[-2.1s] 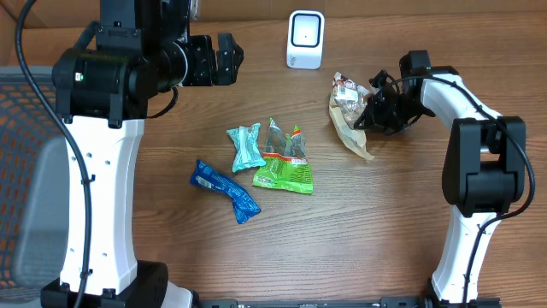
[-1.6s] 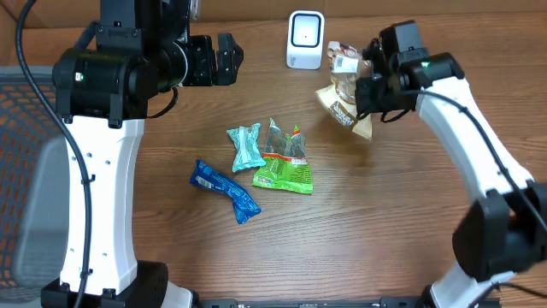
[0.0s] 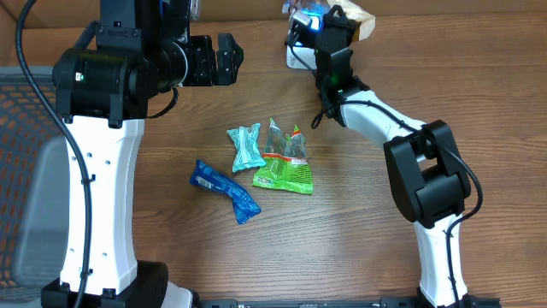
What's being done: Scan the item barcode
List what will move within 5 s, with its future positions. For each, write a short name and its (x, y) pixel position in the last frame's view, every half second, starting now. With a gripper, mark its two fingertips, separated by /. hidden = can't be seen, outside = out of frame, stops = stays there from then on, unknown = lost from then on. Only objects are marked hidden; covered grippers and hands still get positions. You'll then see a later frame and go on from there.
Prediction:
beige and clear snack pouch: (333, 15) (335, 14) (341, 13) (333, 21) (312, 51) (394, 86) (468, 105) (470, 119) (472, 131) stops
robot's left gripper: (189, 58)/(240, 55) (189, 58)/(240, 55) (189, 58)/(240, 55) (189, 58)/(240, 55) (189, 58)/(240, 56) (189, 58)/(240, 56) (189, 58)/(240, 56) (189, 58)/(240, 56) (189, 63)/(240, 61) (132, 88)/(183, 93) (128, 82)/(178, 85)
robot's right gripper: (337, 12)/(337, 12) (333, 11)/(333, 11) (346, 7)/(346, 7) (334, 14)/(334, 14) (315, 55)/(315, 55) (417, 95)/(417, 95) (471, 134)/(471, 135) (443, 122)/(472, 146) (379, 108)/(411, 120) (325, 124)/(357, 132) (294, 145)/(318, 152)

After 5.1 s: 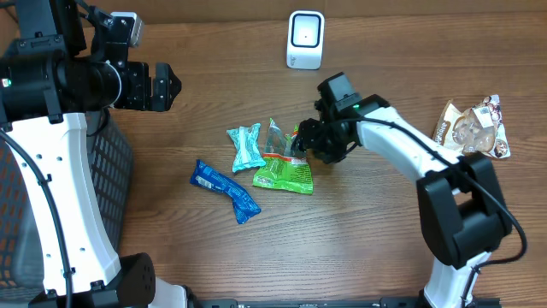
green Haribo candy bag: (285, 162) (279, 165) (320, 150) (326, 146) (328, 150) (332, 156) (333, 160) (331, 162) (325, 139) (317, 100) (335, 97)
robot's right gripper: (293, 149)/(311, 155) (297, 161)/(297, 161) (315, 131)/(345, 120) (324, 107)/(324, 107) (310, 136)/(324, 132) (340, 122)/(372, 118) (320, 146)/(341, 137) (319, 151)/(319, 151) (326, 85)/(326, 85) (322, 66)/(322, 66) (321, 57)/(321, 57)

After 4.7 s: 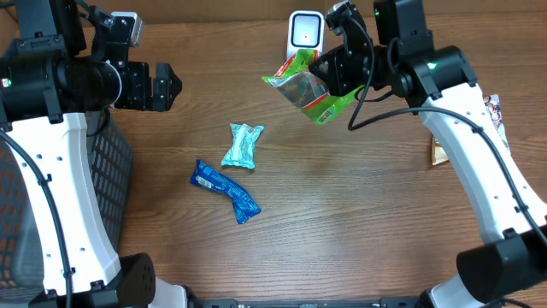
green Haribo candy bag: (315, 87) (345, 102) hidden (321, 148) (323, 151) (318, 147) (313, 127) (304, 89) (293, 50) (293, 40) (296, 65)
robot's right gripper: (311, 68)/(311, 68) (329, 60)/(329, 60) (374, 93)/(374, 93) (290, 142)/(311, 134) (307, 128)/(335, 120) (312, 149)/(328, 143) (319, 127)/(319, 127) (307, 50)/(307, 50) (297, 44)/(297, 44) (299, 36)/(299, 36) (299, 54)/(299, 54)

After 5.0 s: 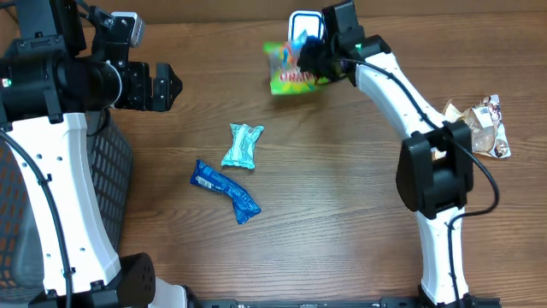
beige and clear snack pouch: (472, 131) (471, 128) (470, 126) (480, 125) stops
green Haribo candy bag: (296, 67) (355, 108) (414, 149) (438, 163) stops
small teal packet: (243, 145) (243, 145) (243, 145) (243, 145) (243, 146) (242, 147) (243, 147) (246, 144) (250, 142) (281, 105) (305, 62)
robot's right gripper: (301, 60)/(301, 60) (421, 81)/(421, 81) (459, 143)/(461, 145) (401, 72)/(425, 82) (251, 124)/(257, 126) (241, 168)/(249, 168) (269, 132)/(291, 138) (241, 148)/(266, 157) (262, 144)/(267, 145) (305, 89)/(307, 87) (318, 78)/(320, 76)

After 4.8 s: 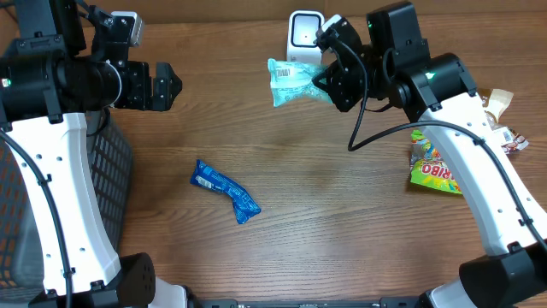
small teal packet: (300, 82) (313, 31) (331, 9) (333, 12) (328, 15) (327, 15) hidden hidden (452, 117) (474, 145) (474, 145)
robot's right gripper: (316, 81)/(319, 79) (321, 51)/(323, 49) outside (331, 19)/(331, 18) (329, 19)/(329, 18) (329, 19)/(329, 19) (309, 49)/(309, 49) (344, 77)/(344, 77) (475, 127)/(485, 136) (415, 81)/(438, 95) (267, 149)/(292, 141)

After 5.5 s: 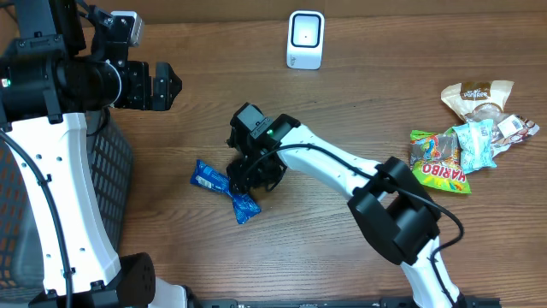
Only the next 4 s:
long blue snack wrapper: (227, 189) (243, 184) (274, 166) (274, 166) (272, 172) (270, 173) (312, 92) (329, 73) (328, 30)
robot's right gripper: (232, 192)/(252, 185) (257, 190)/(257, 190) (273, 158)/(298, 158) (265, 142)/(283, 140) (257, 154)/(270, 156) (260, 158)/(261, 158) (311, 75)/(311, 75) (327, 59)/(327, 59) (311, 5)/(311, 5)

